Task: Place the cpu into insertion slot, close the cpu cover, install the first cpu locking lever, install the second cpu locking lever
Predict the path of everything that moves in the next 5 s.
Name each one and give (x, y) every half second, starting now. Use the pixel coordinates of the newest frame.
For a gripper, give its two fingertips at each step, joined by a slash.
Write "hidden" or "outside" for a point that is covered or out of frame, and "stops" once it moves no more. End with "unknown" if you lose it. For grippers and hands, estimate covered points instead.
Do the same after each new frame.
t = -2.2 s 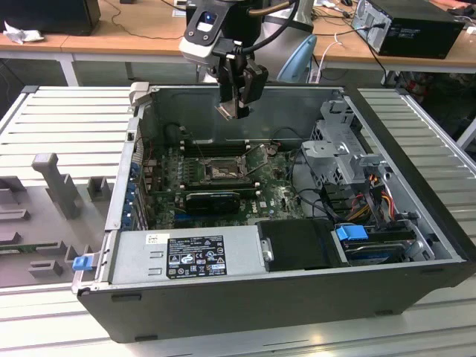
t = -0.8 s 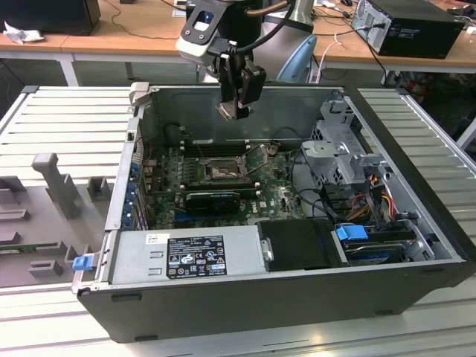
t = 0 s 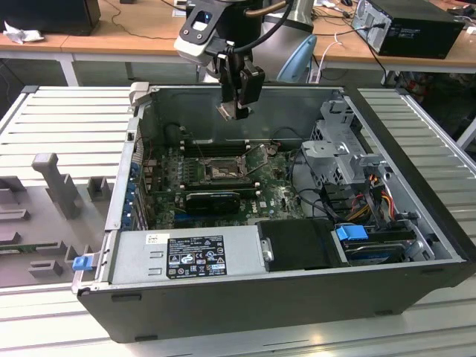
square CPU chip: (234, 109) (234, 109) (234, 109) (235, 109) (235, 110) (235, 112) (235, 115) (235, 118) (235, 119) stops
gripper: (240, 120)/(229, 105) (240, 120)/(229, 105) (240, 120)/(230, 105) (240, 120)/(230, 105) (239, 121)/(230, 106) (238, 125)/(231, 109) (237, 127)/(232, 112) (237, 129)/(232, 114) (237, 130)/(232, 115) stops

